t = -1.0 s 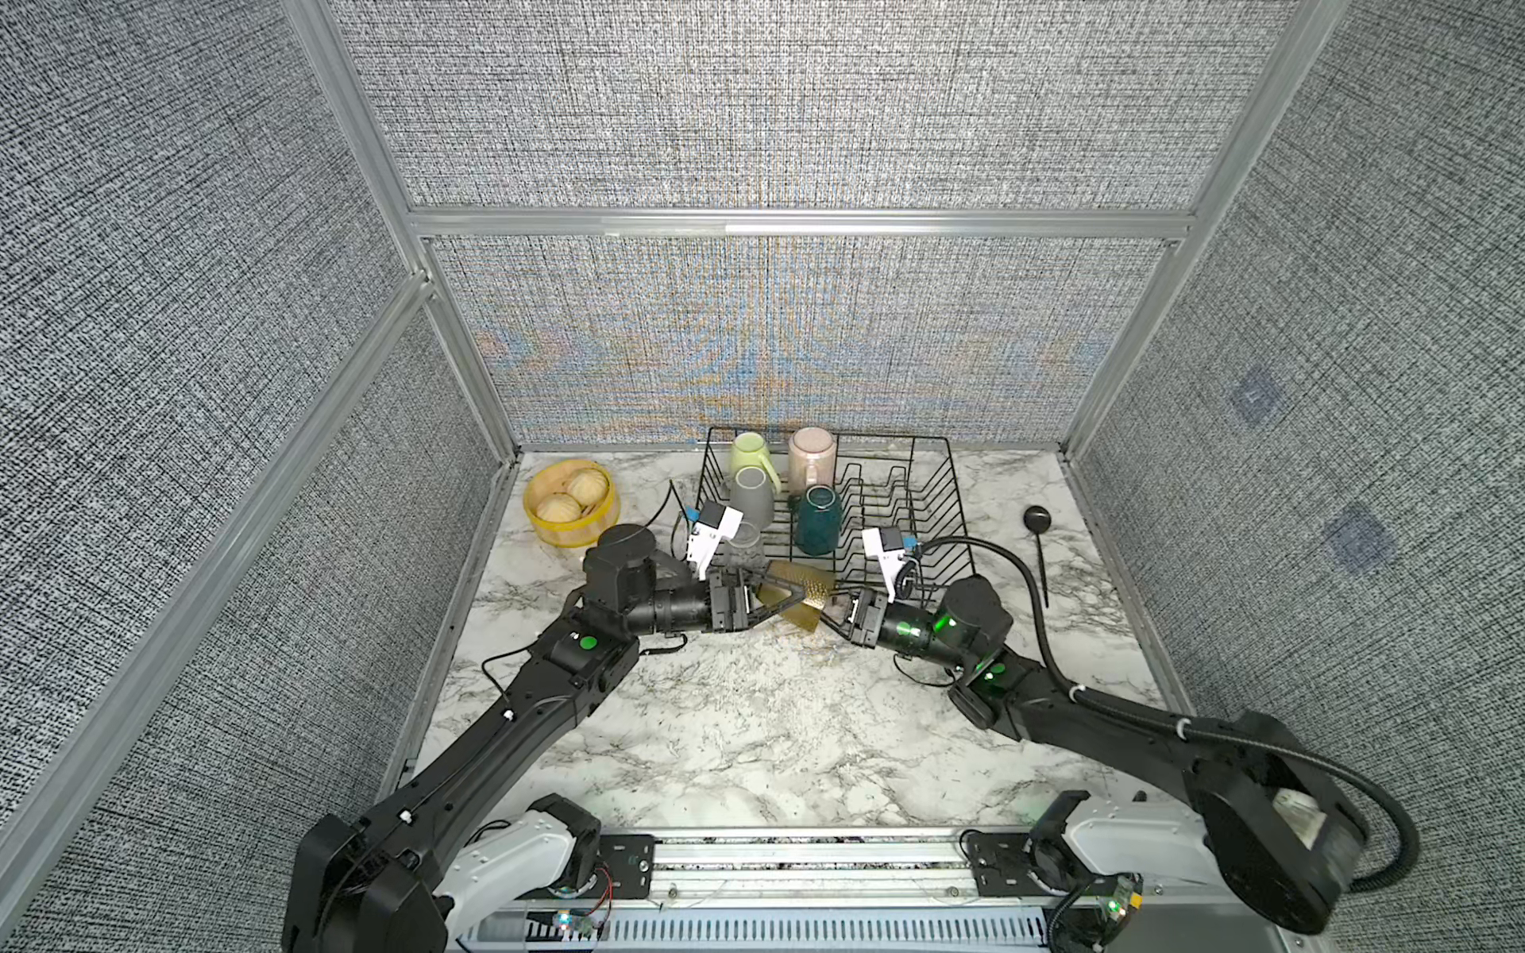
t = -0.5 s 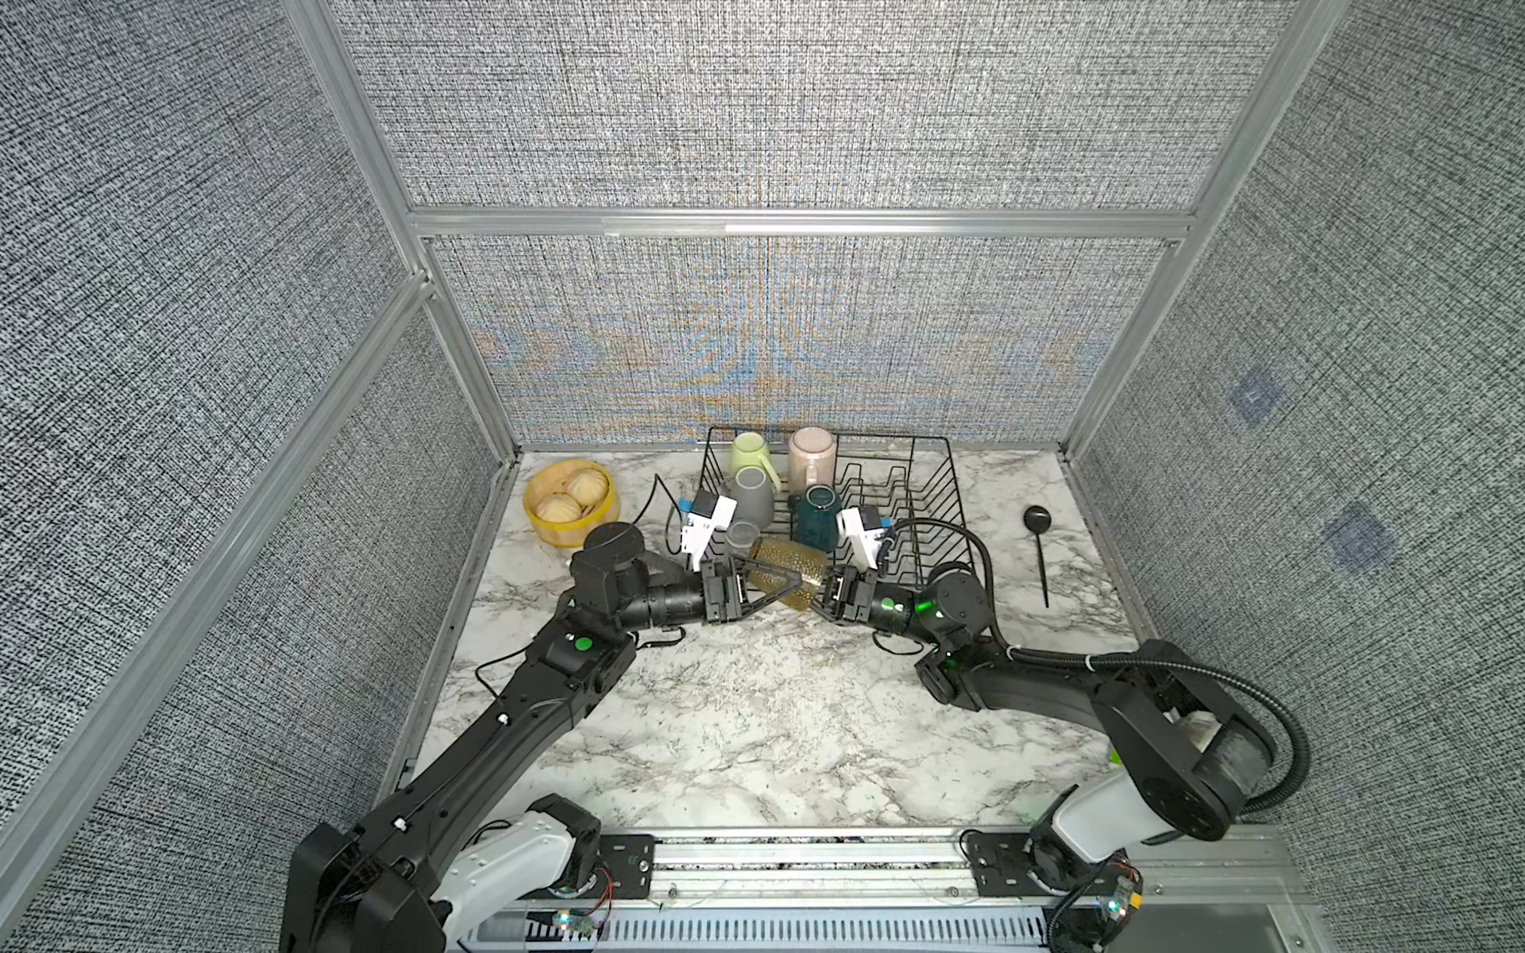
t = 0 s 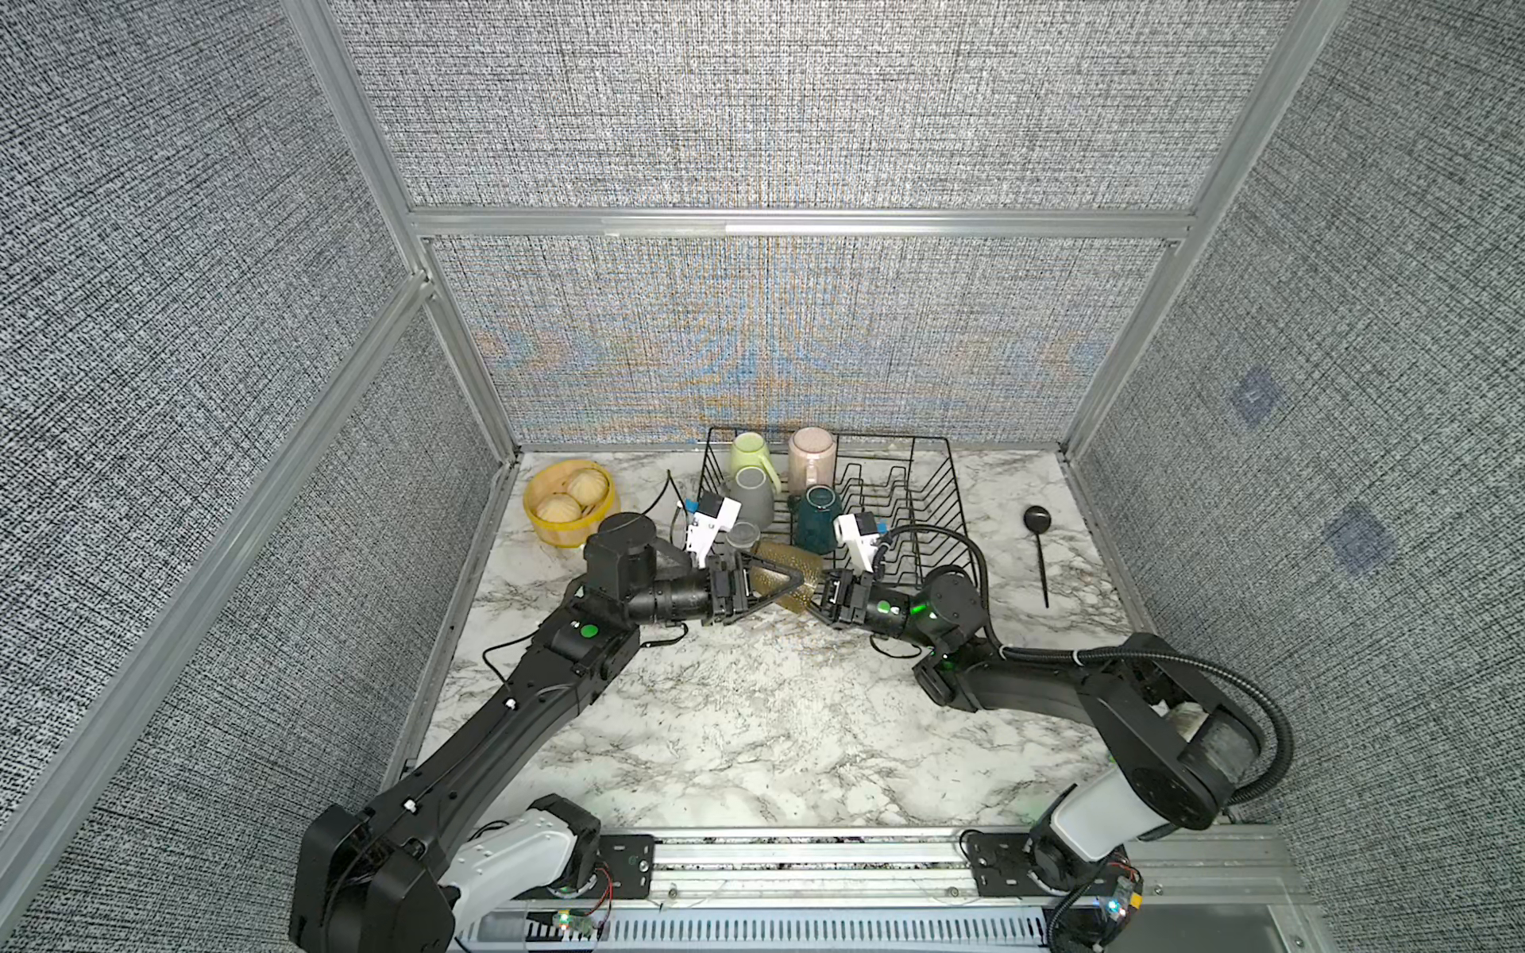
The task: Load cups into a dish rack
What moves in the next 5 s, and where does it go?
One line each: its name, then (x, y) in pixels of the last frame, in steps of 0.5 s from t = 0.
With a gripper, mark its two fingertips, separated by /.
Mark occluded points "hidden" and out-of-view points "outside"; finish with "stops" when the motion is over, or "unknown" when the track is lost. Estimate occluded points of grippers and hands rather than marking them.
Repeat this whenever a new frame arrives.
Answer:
amber glass cup: (789, 574) (785, 578) (781, 596) (779, 595) (778, 581) (777, 567) (765, 555) (786, 538) (808, 541) (809, 548) (810, 555)
left gripper: (801, 574)/(793, 588) (800, 564)/(794, 579) (789, 554)/(784, 570) (788, 558)/(781, 572) (786, 559)/(779, 573) (784, 560)/(777, 574) (774, 546)/(770, 565) (798, 529)/(793, 550) (820, 531)/(813, 553) (825, 542)/(806, 557) (830, 551)/(800, 559)
right gripper: (805, 584)/(801, 598) (803, 588)/(798, 601) (800, 603)/(795, 615) (799, 600)/(794, 613) (801, 588)/(796, 606) (803, 577)/(798, 598) (815, 577)/(813, 596) (848, 577)/(853, 591) (922, 610)/(934, 655) stops

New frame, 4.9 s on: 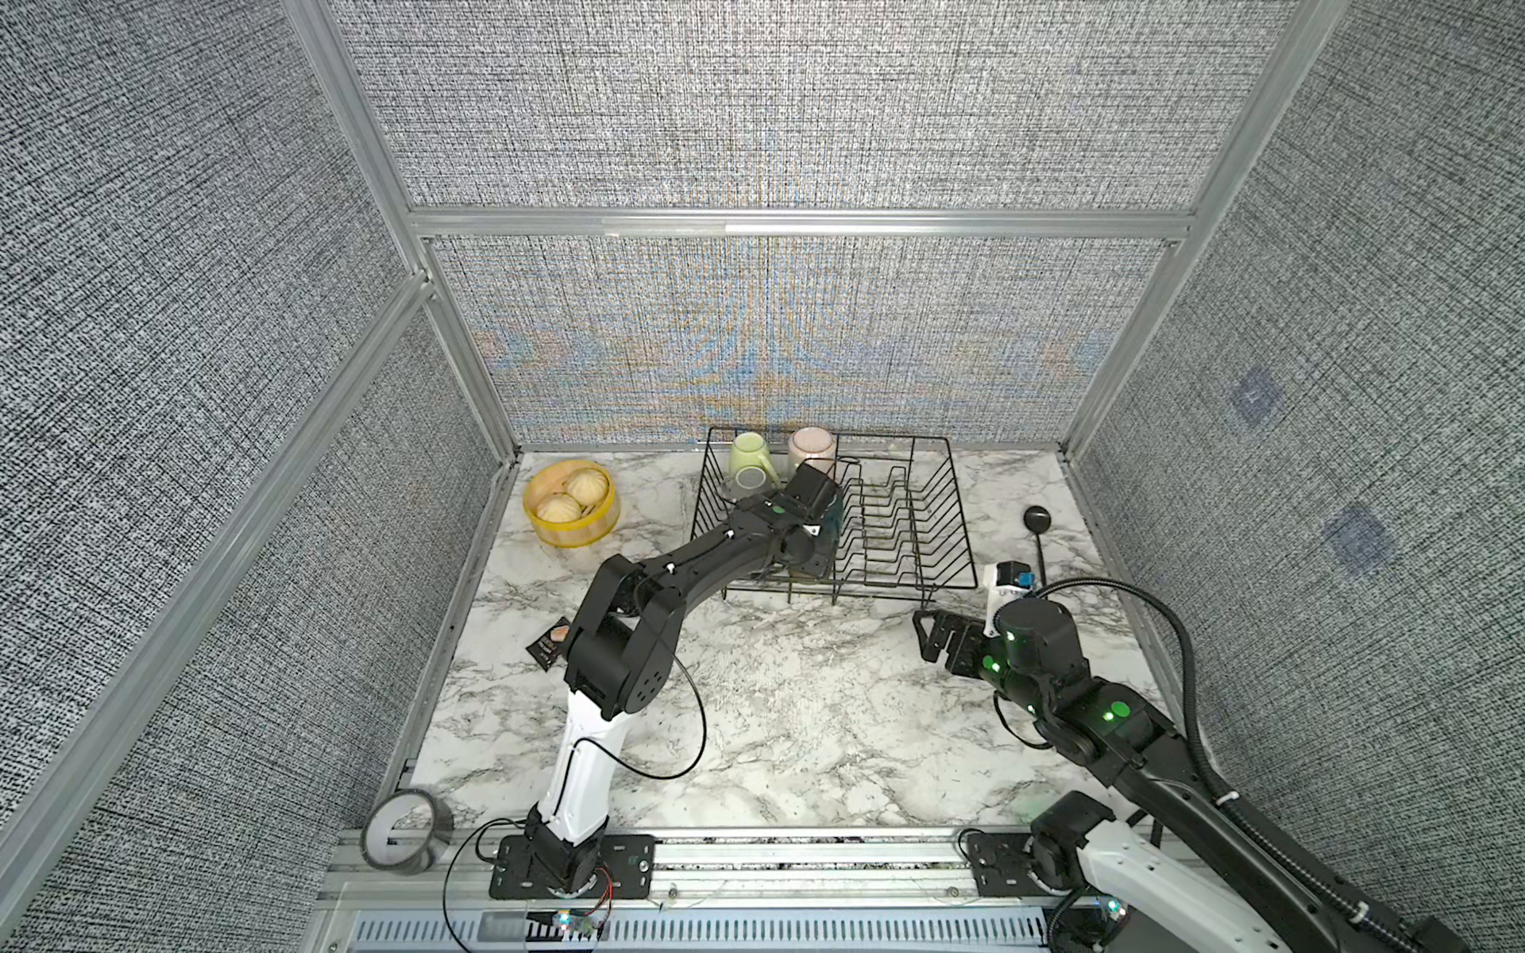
left gripper: (829, 550)/(801, 560) (833, 552)/(799, 558) (794, 548)/(758, 544) (713, 559)/(613, 561) (638, 573)/(535, 596) (622, 582)/(525, 598) (620, 568)/(529, 580) (613, 567)/(525, 583) (606, 556)/(520, 573) (616, 571)/(529, 590) (619, 569)/(531, 588)
right gripper: (917, 612)/(924, 653) (917, 610)/(924, 651) (942, 599)/(940, 643) (980, 598)/(969, 642) (965, 598)/(963, 634) (946, 586)/(951, 622) stops

